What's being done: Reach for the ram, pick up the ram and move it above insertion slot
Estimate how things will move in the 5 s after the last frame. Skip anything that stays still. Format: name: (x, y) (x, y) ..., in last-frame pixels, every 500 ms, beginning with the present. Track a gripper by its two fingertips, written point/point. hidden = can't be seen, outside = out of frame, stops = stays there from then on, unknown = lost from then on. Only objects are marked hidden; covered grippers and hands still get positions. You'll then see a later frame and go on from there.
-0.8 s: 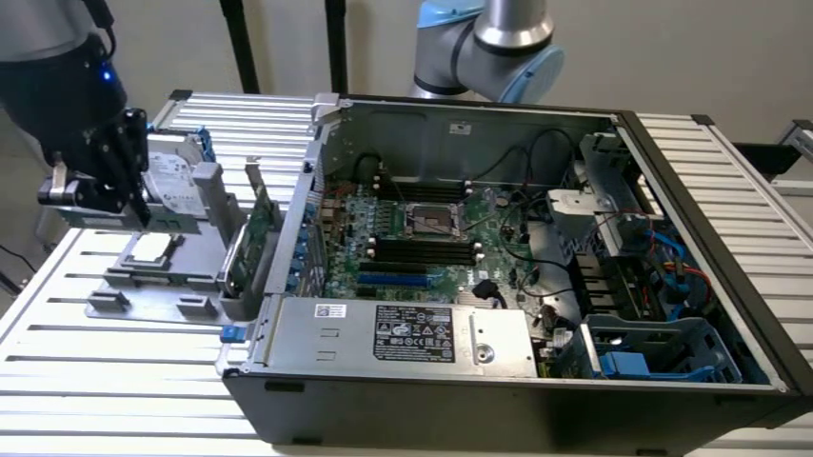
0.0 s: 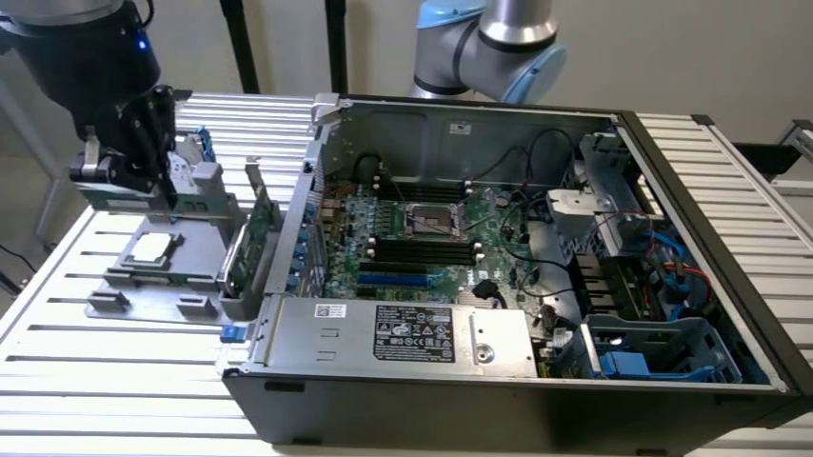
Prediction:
green RAM stick: (152, 202) (177, 197) (202, 192) (227, 190) (251, 188) (276, 187) (301, 187) (326, 187) (352, 187) (377, 188) (397, 186)
gripper: (165, 205)/(164, 208) (189, 199)/(188, 202) (214, 194)/(213, 197) (239, 191)/(238, 194) (263, 189)/(263, 192) (287, 188)/(287, 191) (311, 188)/(310, 191) (334, 188)/(334, 191) (357, 189)/(357, 192) (380, 189)/(381, 192) (404, 190)/(404, 193)

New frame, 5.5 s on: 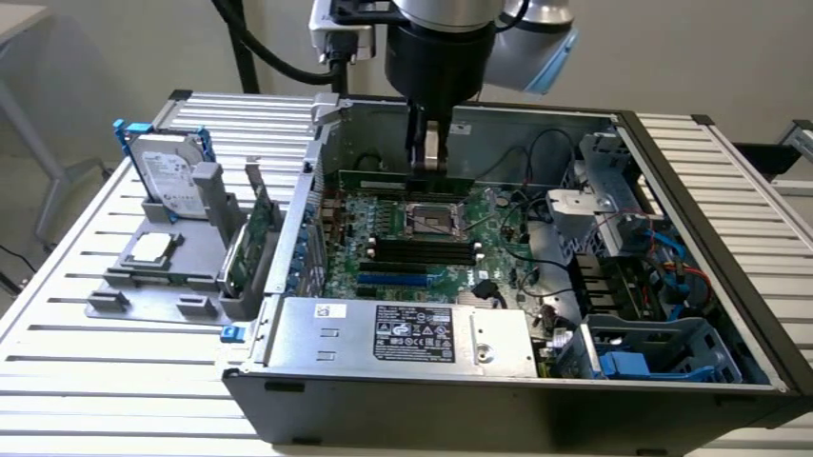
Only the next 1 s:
gripper: (419, 187)/(419, 190) (424, 179)/(424, 181) (432, 175)/(433, 177)

